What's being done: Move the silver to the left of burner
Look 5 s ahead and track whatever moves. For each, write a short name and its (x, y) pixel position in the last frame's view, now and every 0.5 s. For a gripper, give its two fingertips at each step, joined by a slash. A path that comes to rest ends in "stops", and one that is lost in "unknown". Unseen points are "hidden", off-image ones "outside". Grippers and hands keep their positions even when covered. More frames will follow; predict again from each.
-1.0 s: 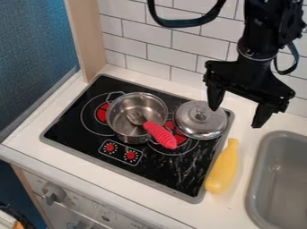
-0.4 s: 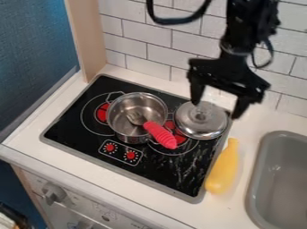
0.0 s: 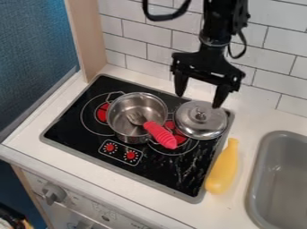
silver pot lid: (201, 120) (201, 120) (201, 120) (203, 113) (205, 106) (202, 92) (151, 90) (93, 96) (59, 102) (61, 114) (67, 119)
black robot gripper: (179, 96)/(215, 108) (179, 106)/(214, 117) (180, 113)/(213, 124) (188, 107)/(212, 115) (196, 102)/(211, 107) (195, 88)/(208, 92) (143, 86)/(158, 87) (85, 93)/(100, 92) (51, 102)/(66, 98) (53, 114)/(67, 110) (59, 118)/(73, 114)

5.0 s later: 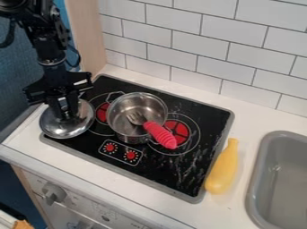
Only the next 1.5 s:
black robot gripper: (59, 118)/(73, 114) (56, 116)/(78, 111) (47, 113)/(83, 105) (54, 91)/(93, 87)

